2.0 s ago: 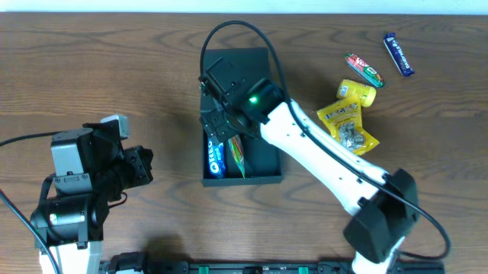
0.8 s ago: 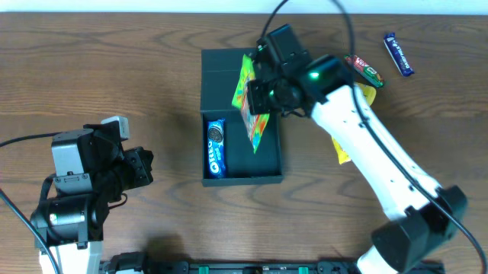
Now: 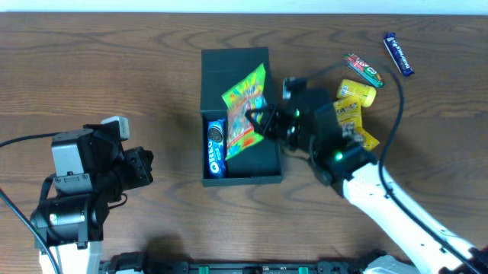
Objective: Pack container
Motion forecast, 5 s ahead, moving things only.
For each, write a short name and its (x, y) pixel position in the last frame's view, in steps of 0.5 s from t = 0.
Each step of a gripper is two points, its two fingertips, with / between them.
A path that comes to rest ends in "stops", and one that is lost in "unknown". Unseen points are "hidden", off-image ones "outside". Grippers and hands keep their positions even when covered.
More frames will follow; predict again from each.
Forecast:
green Haribo candy bag: (246, 111) (248, 130) (251, 146) stops
robot's right gripper: (247, 116)/(247, 116) (240, 140)/(242, 141) (262, 129)/(289, 147) (267, 140)/(270, 140) (265, 158)/(265, 158) (267, 162)/(267, 162) (249, 131)/(249, 131) (243, 149)/(243, 149) (244, 139)/(244, 139) (350, 97)/(355, 97) (342, 132)/(370, 133)

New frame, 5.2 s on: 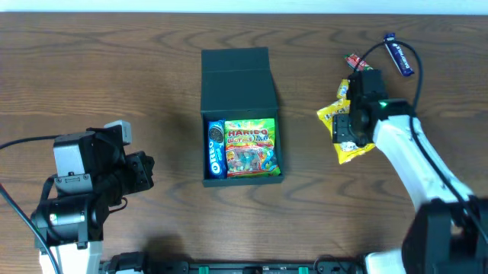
yellow Hacks candy bag: (348, 127) (348, 125) (347, 119) (322, 126) (291, 137) (259, 147) (255, 148) stops
robot's right gripper: (339, 131)/(366, 132) (345, 132)/(349, 132) (350, 133)/(350, 133) (289, 123)/(289, 123) (257, 145)/(257, 145) (257, 153)/(257, 153) (249, 151)/(249, 151) (239, 151)/(259, 153) (260, 122)/(260, 122) (262, 138)/(262, 138) (268, 141)/(268, 141)

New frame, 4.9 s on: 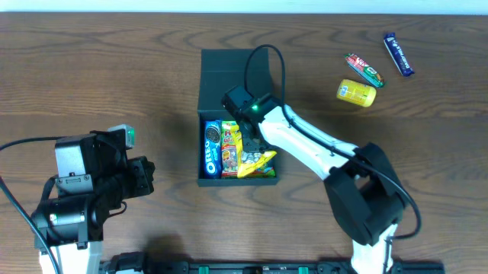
robot's right gripper: (267, 143)/(267, 143) (265, 144)/(265, 144) (263, 167)/(263, 167) (262, 167)/(262, 167) (246, 148)/(246, 148) (249, 145)/(249, 145) (337, 101)/(337, 101) (371, 78)/(371, 78) (352, 93)/(375, 73) (352, 97)/(369, 73) (346, 103)/(359, 85)

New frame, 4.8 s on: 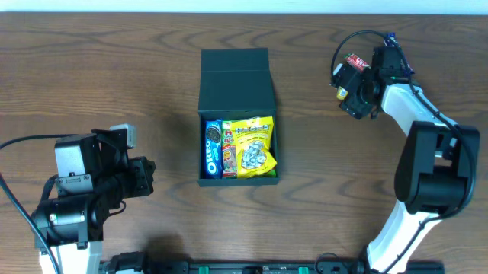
small yellow bottle: (355, 94) (354, 94) (321, 89) (277, 96) (235, 125) (228, 148) stops
robot's right gripper: (345, 105)/(361, 83) (346, 103)/(357, 88) (310, 110)/(320, 96) (267, 97)/(284, 85) (211, 136)/(230, 132) (211, 146)/(239, 146) (219, 128)/(250, 127) (330, 67)/(370, 68) (379, 47)/(413, 52) (396, 38)/(428, 40) (391, 53)/(420, 52)

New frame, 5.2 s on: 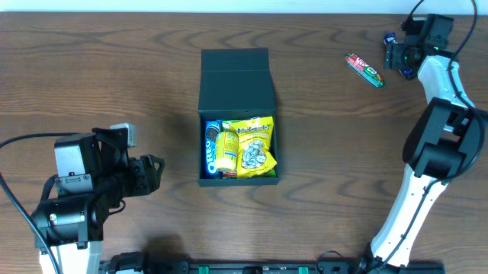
blue Dairy Milk bar: (400, 56) (398, 56) (396, 57) (394, 58) (363, 62) (324, 65) (276, 93) (220, 138) (208, 149) stops
robot's right gripper: (388, 55)/(416, 54) (386, 60)/(409, 60) (388, 63)/(399, 63) (388, 68)/(395, 68) (390, 64)/(398, 65) (330, 59)/(339, 56) (238, 129)/(247, 128) (206, 161)/(214, 161) (200, 162)/(214, 161) (206, 140)/(228, 135) (315, 82)/(347, 78)

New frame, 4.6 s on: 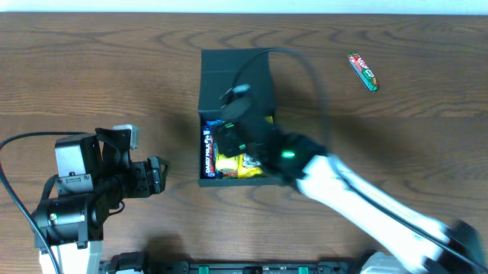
red and green KitKat bar: (363, 72) (363, 72) (363, 72) (363, 72) (362, 72) (361, 72) (362, 66) (363, 60) (289, 72) (222, 133) (214, 152)
robot's right gripper: (217, 125)/(242, 118) (331, 78)/(364, 74) (365, 75)/(394, 69) (356, 75)/(385, 67) (352, 79)/(378, 72) (353, 81)/(371, 75) (357, 82)/(365, 80) (361, 67)/(367, 66) (285, 90)/(291, 88) (218, 142)/(224, 142) (215, 159)/(222, 160)

